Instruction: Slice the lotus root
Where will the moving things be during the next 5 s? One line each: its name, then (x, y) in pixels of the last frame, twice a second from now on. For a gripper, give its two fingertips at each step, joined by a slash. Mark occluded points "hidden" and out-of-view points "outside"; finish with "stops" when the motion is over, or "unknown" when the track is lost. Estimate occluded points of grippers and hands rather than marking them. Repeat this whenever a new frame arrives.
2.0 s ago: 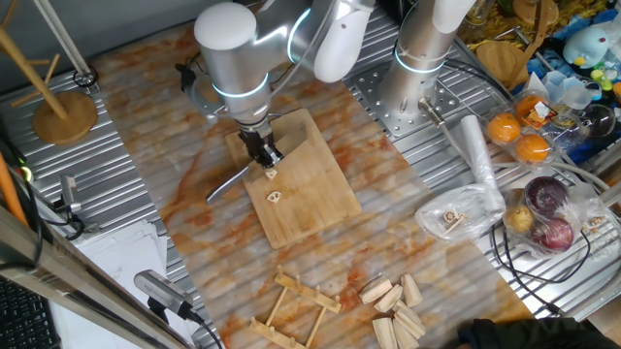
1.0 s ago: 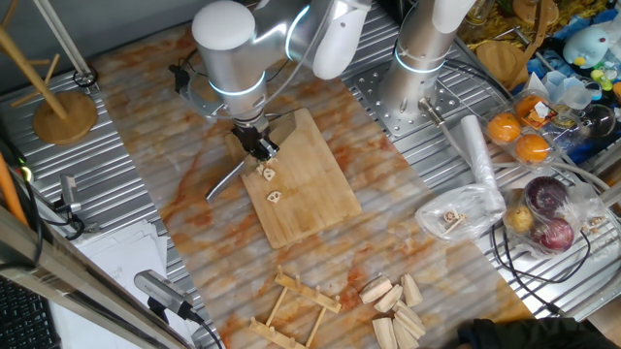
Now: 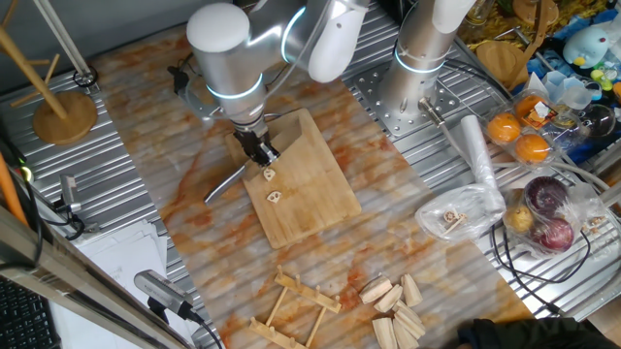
steel kitchen knife: (262, 157) (263, 157) (264, 160) (265, 162) (267, 163) (272, 162) (276, 161) (275, 162) (275, 153) (275, 139) (276, 132)
lotus root piece: (269, 174) (269, 174) (269, 174) (270, 175) (272, 177) (276, 181) (279, 184) stops
gripper: (263, 166)/(263, 166) (265, 167)/(264, 166) (266, 171)/(265, 171) (267, 171)/(266, 171) (267, 174)/(267, 174) (270, 177)/(270, 177) (279, 168)/(279, 168) (276, 171)/(276, 171) (275, 167)/(275, 166) (279, 145)/(278, 144) (282, 140)/(282, 139)

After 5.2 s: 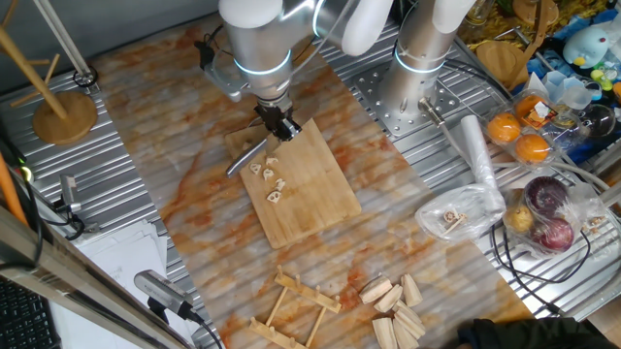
steel kitchen knife: (278, 131) (278, 131) (278, 131) (279, 136) (284, 153) (289, 159) (292, 162) (293, 164) (294, 164) (298, 170) (304, 189)
wooden peg rack: (295, 312) (295, 312) (295, 312) (295, 312) (295, 312) (295, 312) (295, 312) (296, 311) (299, 302) (300, 290) (298, 291)
gripper: (282, 140)/(282, 140) (283, 140)/(283, 140) (283, 139)/(283, 139) (285, 144)/(284, 143) (290, 160)/(290, 160) (297, 166)/(297, 166) (299, 167)/(299, 167) (299, 168)/(298, 167) (298, 168)/(298, 168) (300, 169)/(299, 169) (313, 193)/(312, 193)

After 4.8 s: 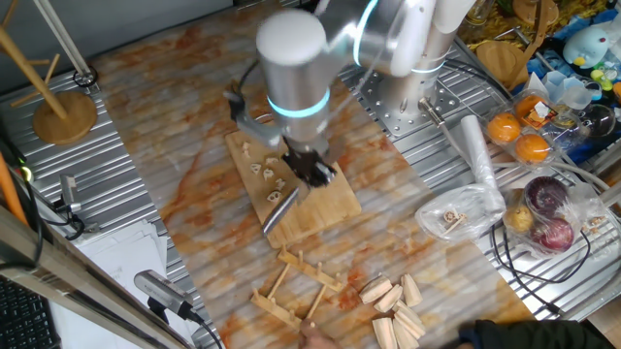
steel kitchen knife: (305, 183) (304, 199) (304, 198) (303, 199) (305, 201) (304, 220) (298, 247) (296, 265) (295, 280) stops
gripper: (310, 183)/(310, 183) (312, 199)/(311, 199) (311, 197)/(311, 196) (311, 198)/(310, 197) (311, 198)/(310, 198) (315, 216)/(315, 216) (311, 238)/(311, 237) (309, 256)/(308, 256) (310, 272)/(309, 272) stops

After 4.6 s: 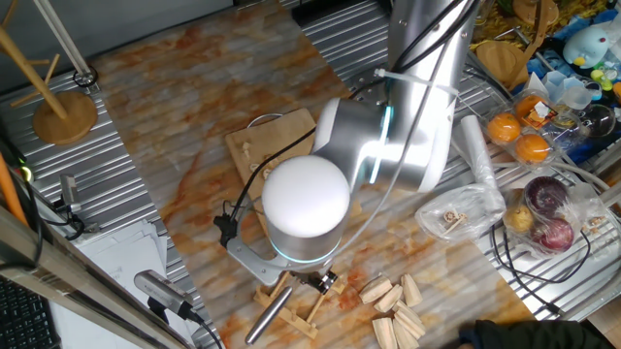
steel kitchen knife: (295, 284) (295, 284) (296, 284) (293, 290) (291, 295) (290, 298) (289, 300) stops
gripper: (308, 275)/(307, 274) (308, 274)/(308, 274) (308, 274)/(308, 274) (305, 281)/(305, 281) (303, 285)/(303, 285) (302, 290)/(301, 290) (299, 294)/(299, 294) stops

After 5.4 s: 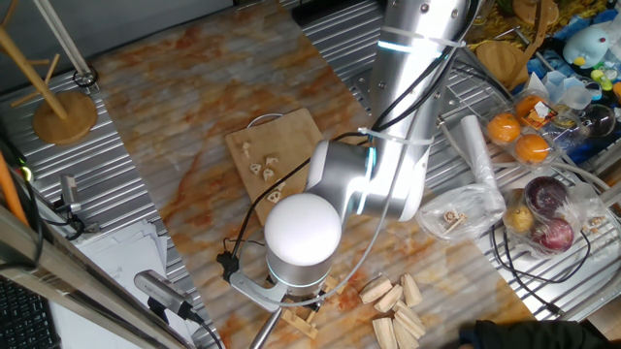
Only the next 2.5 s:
gripper: (300, 298)/(295, 295) (301, 297)/(293, 293) (298, 285)/(290, 280) (304, 263)/(297, 259) (312, 226)/(312, 226) (331, 195)/(331, 195)

